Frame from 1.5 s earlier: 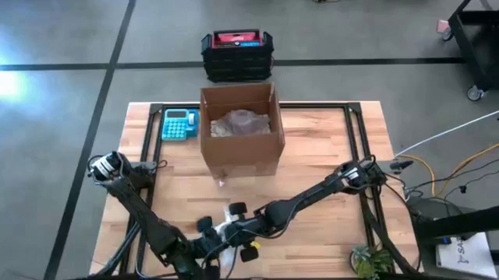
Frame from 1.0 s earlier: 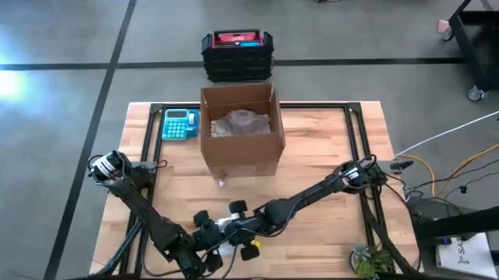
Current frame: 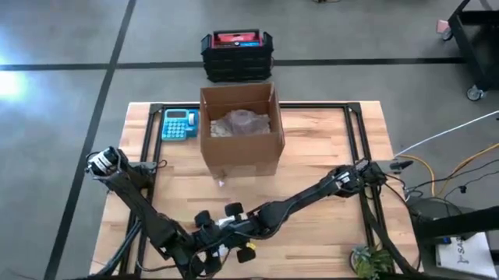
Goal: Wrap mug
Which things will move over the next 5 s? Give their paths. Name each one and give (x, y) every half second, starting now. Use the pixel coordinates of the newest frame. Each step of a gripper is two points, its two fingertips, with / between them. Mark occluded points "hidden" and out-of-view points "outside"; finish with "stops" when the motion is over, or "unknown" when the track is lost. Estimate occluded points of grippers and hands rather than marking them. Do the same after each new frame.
right gripper: (212, 237)/(215, 244) (212, 235)/(215, 243) (211, 234)/(215, 242) (213, 232)/(217, 241) (214, 233)/(218, 242) (213, 236)/(217, 244) (214, 235)/(218, 244) (212, 237)/(216, 245) (214, 236)/(217, 244) (219, 234)/(224, 244) (228, 231)/(237, 245)

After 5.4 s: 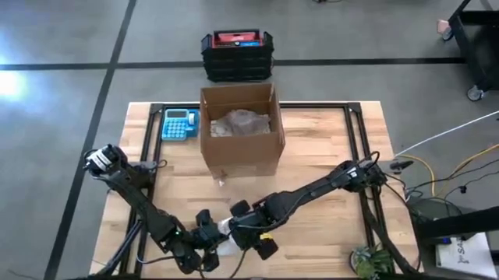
bubble-wrapped mug: (228, 236) (229, 236) (230, 234) (233, 233) (245, 231) (254, 223) (252, 173) (244, 107) (241, 99) (238, 118) (235, 122)
right gripper: (230, 231)/(242, 247) (229, 231)/(240, 247) (230, 234)/(236, 243) (233, 238)/(236, 242) (243, 238)/(246, 241) (251, 228)/(254, 231) (251, 178)/(252, 182) (243, 111)/(243, 115) (238, 104)/(239, 108) (236, 122)/(237, 125) (233, 124)/(235, 128)

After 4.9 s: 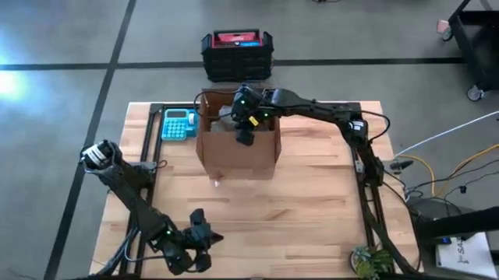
left gripper: (224, 236)/(224, 239) (224, 236)/(224, 239) (224, 236)/(224, 239) (222, 229)/(222, 231) (216, 208)/(216, 210) (210, 183)/(210, 185) (206, 170)/(206, 173) (202, 166)/(202, 169) (199, 163)/(199, 165) (199, 159)/(199, 161) (198, 152)/(198, 155)
right gripper: (233, 124)/(235, 128) (232, 120)/(235, 132) (240, 105)/(242, 119) (262, 111)/(263, 121) (280, 139)/(280, 142) (285, 161)/(285, 163) (292, 164)/(292, 166) (302, 158)/(302, 160) (309, 155)/(309, 157) (312, 155)/(312, 158) (311, 159)/(311, 161)

